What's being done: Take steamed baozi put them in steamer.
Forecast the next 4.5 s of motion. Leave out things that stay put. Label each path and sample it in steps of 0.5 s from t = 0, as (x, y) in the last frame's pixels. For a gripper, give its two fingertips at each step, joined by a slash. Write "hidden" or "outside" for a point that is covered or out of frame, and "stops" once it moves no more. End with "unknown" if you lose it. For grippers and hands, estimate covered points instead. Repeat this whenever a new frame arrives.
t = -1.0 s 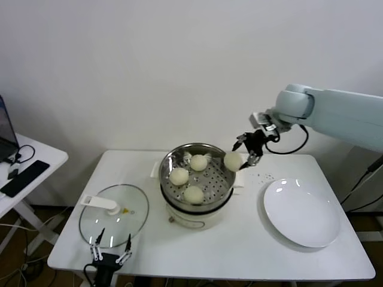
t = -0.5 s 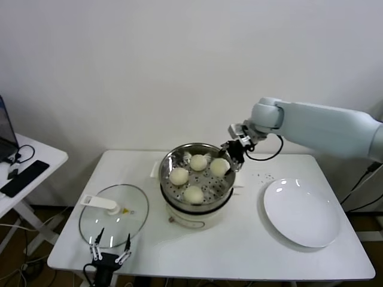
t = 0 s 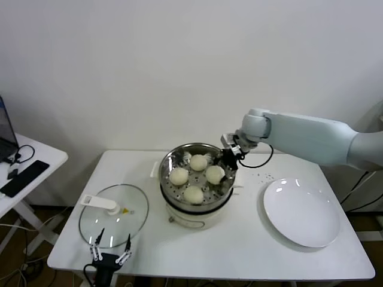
robot's right gripper: (213, 167)/(220, 184) (211, 167)/(219, 185) (214, 161)/(222, 181) (223, 140)/(228, 161) (240, 121)/(233, 142) (272, 131)/(255, 148) (288, 159)/(265, 170) (309, 186)/(282, 192) (307, 211)/(280, 215) (300, 228)/(274, 231)

